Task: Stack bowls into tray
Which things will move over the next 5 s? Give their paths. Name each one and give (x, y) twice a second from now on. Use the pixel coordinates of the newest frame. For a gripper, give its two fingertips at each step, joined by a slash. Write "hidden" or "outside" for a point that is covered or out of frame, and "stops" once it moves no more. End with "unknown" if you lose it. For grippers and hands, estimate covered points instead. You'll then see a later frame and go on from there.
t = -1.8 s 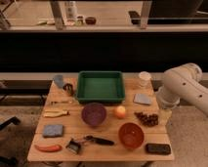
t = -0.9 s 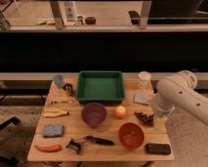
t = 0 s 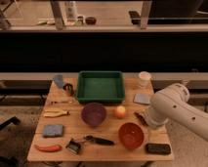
red bowl: (131, 136) (131, 136) (131, 136) (131, 136) (131, 136) (131, 136) (131, 136) (130, 134) (128, 132) (126, 129) (123, 127)
robot's right gripper: (151, 139)/(140, 113) (148, 142)/(137, 117) (145, 145)/(134, 121) (143, 148)/(132, 124) (144, 150)/(132, 125) (144, 155)/(129, 130) (142, 156)/(129, 131) (141, 158)/(128, 134) (140, 156)/(130, 137) (137, 152)/(131, 142) (134, 147)/(133, 145)

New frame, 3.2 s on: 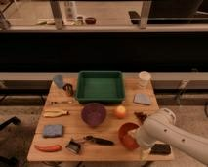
red bowl: (131, 136) (129, 133) (127, 131) (125, 128) (123, 126) (120, 123) (118, 121) (116, 118) (114, 116) (112, 113) (110, 111)
robot's right gripper: (142, 157)/(129, 132) (141, 158)/(128, 134) (139, 155)/(130, 138) (135, 149)/(133, 145) (135, 146)/(134, 144) (135, 143)/(134, 141) (134, 139)/(133, 137) (133, 134)/(131, 131) (126, 127)/(125, 125) (119, 122)/(118, 120) (117, 119)/(116, 118)

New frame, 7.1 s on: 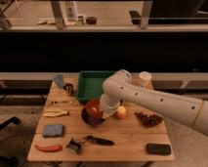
red bowl: (97, 108) (91, 107) (90, 108) (90, 108) (90, 110) (90, 111) (90, 110) (92, 110) (92, 110) (92, 110) (93, 114)
robot's right gripper: (103, 115)/(102, 114) (96, 113)/(95, 112) (96, 115)/(95, 114) (96, 116)/(95, 114) (96, 117)/(95, 116) (96, 119)/(95, 117) (96, 117)/(96, 116) (98, 117)/(97, 116) (98, 117)/(97, 116) (101, 121)/(94, 112) (104, 126)/(90, 107)

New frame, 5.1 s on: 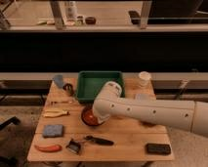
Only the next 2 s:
robot's right gripper: (104, 126)/(90, 107) (103, 126)/(89, 107) (104, 127)/(90, 109) (107, 128)/(94, 110) (107, 129)/(93, 111)

